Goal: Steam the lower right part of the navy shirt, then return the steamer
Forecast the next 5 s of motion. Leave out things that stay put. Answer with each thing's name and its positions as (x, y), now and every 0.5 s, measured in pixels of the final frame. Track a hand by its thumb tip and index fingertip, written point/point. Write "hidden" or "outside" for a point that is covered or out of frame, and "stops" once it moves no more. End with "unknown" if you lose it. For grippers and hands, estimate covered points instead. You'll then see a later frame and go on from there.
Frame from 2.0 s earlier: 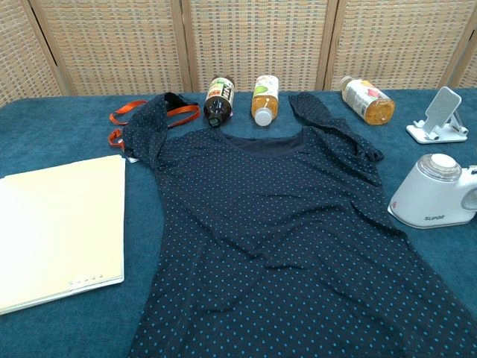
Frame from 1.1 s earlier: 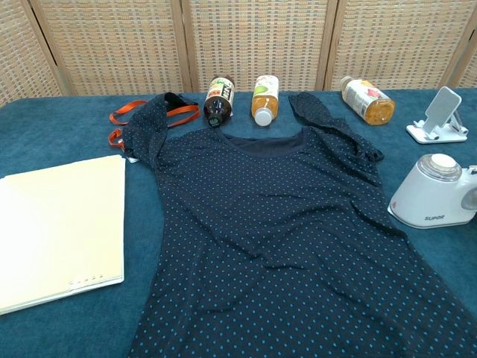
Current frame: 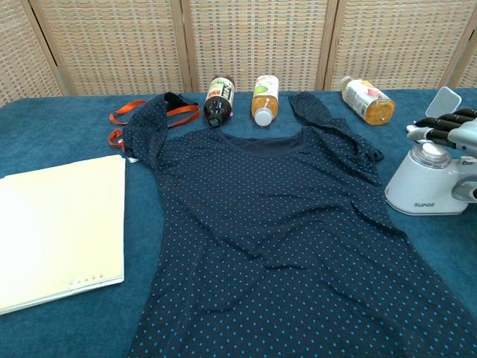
white handheld steamer: (436, 181) (434, 174) (434, 174) (432, 172) (418, 163) (419, 115) (365, 63) (276, 139) (236, 185) (254, 194) (302, 180)
five-fingered robot hand: (452, 139)/(417, 123) (466, 134)/(434, 116) (475, 141)/(444, 124) (464, 135)/(432, 119) (447, 153)/(432, 143) (449, 104)/(432, 94) (398, 49)/(377, 38) (303, 116)/(279, 110) (259, 160)/(235, 156) (276, 169)/(253, 165) (325, 157)/(303, 152)

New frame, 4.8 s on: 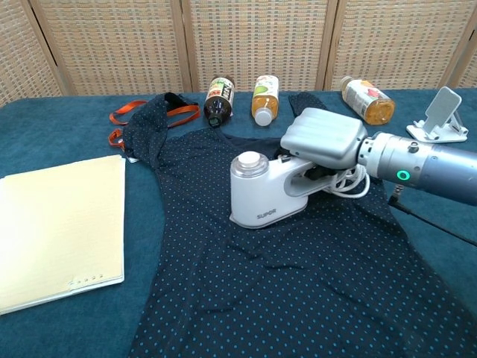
white handheld steamer: (277, 187) (338, 169) (328, 186) (310, 238) (308, 302) (322, 262) (350, 222) (337, 257) (334, 290) (375, 264) (362, 283)
five-fingered robot hand: (300, 163)/(277, 159) (364, 148)/(344, 142) (356, 163)/(335, 158) (328, 197)/(305, 198) (320, 236)/(296, 243) (335, 213)/(313, 216) (368, 183)/(347, 185) (353, 209)/(330, 213) (346, 232)/(323, 238) (389, 212)/(366, 215) (375, 225)/(352, 230)

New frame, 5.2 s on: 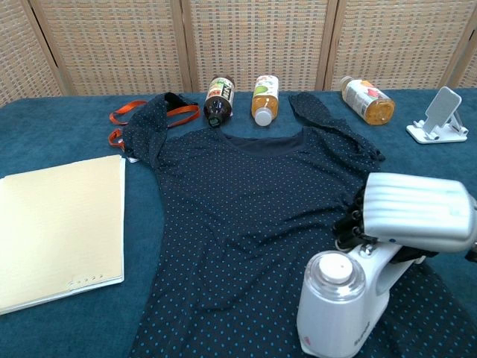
white handheld steamer: (350, 296) (315, 326) (362, 278) (369, 265) (340, 310) (352, 300) (384, 240) (382, 150) (421, 102) (423, 133) (429, 150)
five-fingered robot hand: (362, 235)/(339, 241) (327, 257)/(303, 266) (376, 223)/(353, 227) (384, 214)/(361, 218) (353, 247)/(329, 254) (365, 239)/(341, 245) (401, 192)/(378, 194) (413, 112)/(391, 110) (453, 81)/(436, 75) (455, 117)/(438, 110) (458, 118)/(430, 92)

